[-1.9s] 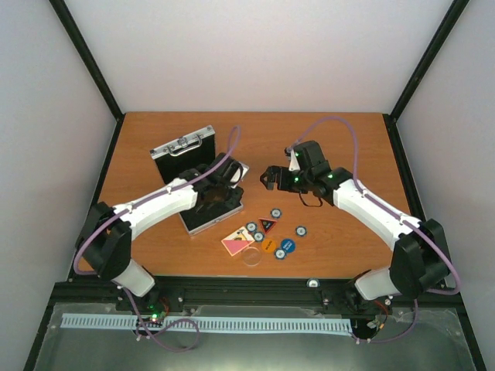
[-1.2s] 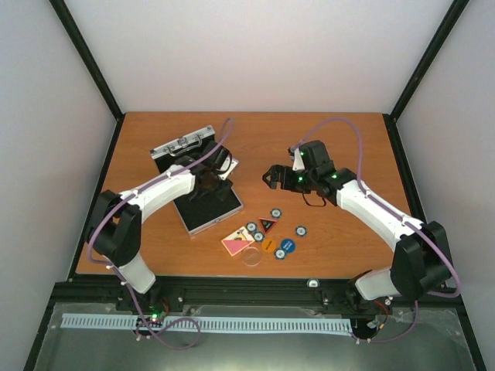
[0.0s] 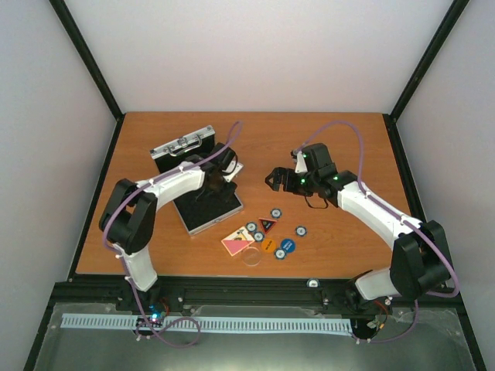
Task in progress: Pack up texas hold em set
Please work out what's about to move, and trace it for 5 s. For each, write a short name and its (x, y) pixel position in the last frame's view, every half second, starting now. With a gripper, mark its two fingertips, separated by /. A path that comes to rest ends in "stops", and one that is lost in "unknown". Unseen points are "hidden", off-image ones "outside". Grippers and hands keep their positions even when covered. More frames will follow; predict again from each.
robot's left gripper: (227, 192)/(228, 193) (227, 192)/(228, 193) (226, 192)/(228, 193) (228, 191)/(229, 192) (227, 191)/(229, 192) (226, 192)/(229, 193) (226, 191)/(229, 193) (226, 189)/(230, 191) (227, 183)/(231, 186) (229, 177)/(233, 180) (231, 180)/(241, 186)
robot's right gripper: (266, 180)/(289, 185) (268, 181)/(290, 186) (268, 181)/(291, 187) (269, 181)/(291, 187) (270, 182)/(292, 188) (270, 183)/(292, 189) (270, 183)/(292, 189) (270, 183)/(291, 189) (270, 183)/(291, 189) (270, 182)/(292, 188) (284, 200)/(308, 206)

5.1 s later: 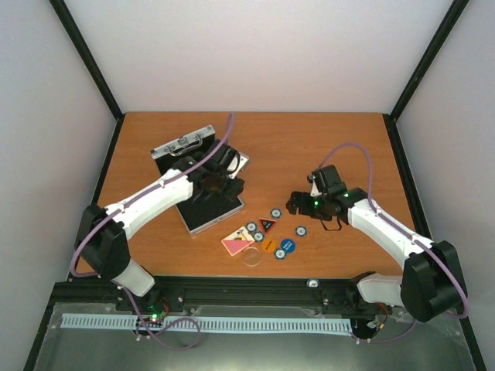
blue-green poker chip: (276, 213) (276, 213) (276, 213) (276, 213) (276, 213) (279, 214) (294, 216) (300, 227) stops
robot's left gripper: (230, 183)/(241, 190) (221, 185)/(240, 194) (210, 178)/(237, 189) (207, 177)/(235, 188) (205, 176)/(233, 187) (203, 178)/(231, 189) (202, 180)/(230, 191) stops
robot's right gripper: (287, 205)/(311, 211) (289, 210)/(316, 211) (275, 209)/(298, 207) (269, 215)/(288, 212) (269, 215)/(284, 212) (273, 213)/(283, 211) (288, 212)/(299, 211) (297, 227)/(307, 226) (296, 231)/(307, 230) (292, 231)/(310, 229) (288, 222)/(308, 219)

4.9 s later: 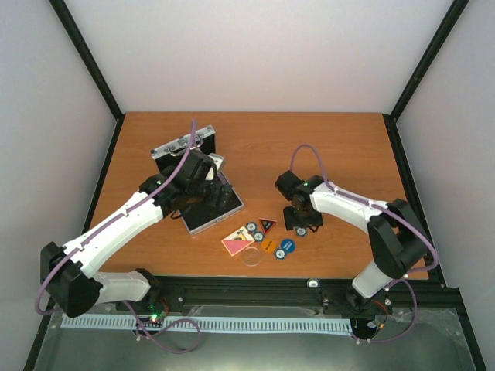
robot's right gripper: (292, 225)/(311, 223) (276, 244)/(295, 238) (274, 258)/(292, 253) (273, 257)/(288, 254) (276, 256)/(287, 254) (287, 246)/(298, 244) (292, 229)/(304, 228) (295, 231)/(307, 229) (295, 232)/(308, 231) (292, 232)/(312, 230) (292, 231)/(313, 229)

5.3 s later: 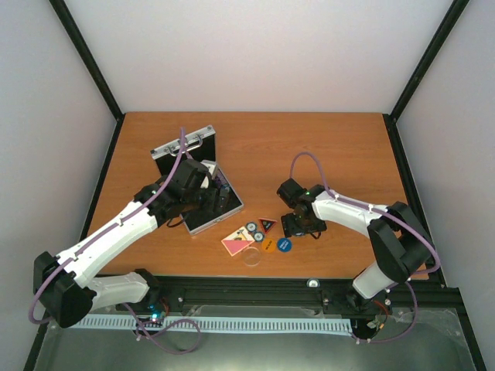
robot's right gripper: (290, 231)/(314, 228) (288, 233)/(311, 229) (289, 232)/(310, 229) (294, 232)/(313, 229) (296, 230)/(314, 228) (296, 226)/(314, 224) (298, 230)/(313, 229) (292, 228)/(319, 226) (295, 237)/(323, 239) (305, 232)/(334, 237) (310, 232)/(339, 238)

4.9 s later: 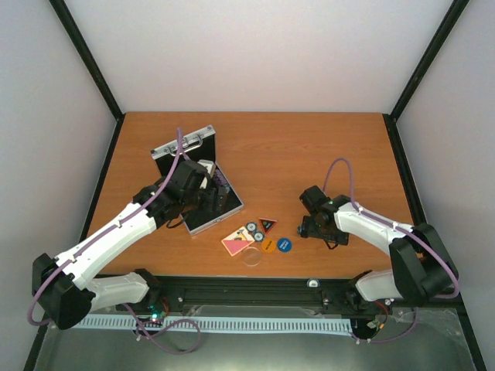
blue-green poker chip: hidden (302, 238) (302, 238) (302, 238) (303, 238) (303, 235) (302, 226) (300, 224) (300, 223) stops
robot's right gripper: (310, 232)/(338, 238) (310, 233)/(339, 239) (305, 225)/(330, 230) (293, 236)/(316, 236) (297, 235)/(308, 235) (299, 236)/(309, 236) (296, 222)/(307, 222) (294, 221)/(305, 220) (293, 222)/(306, 221) (293, 223)/(308, 221) (290, 224)/(307, 221)

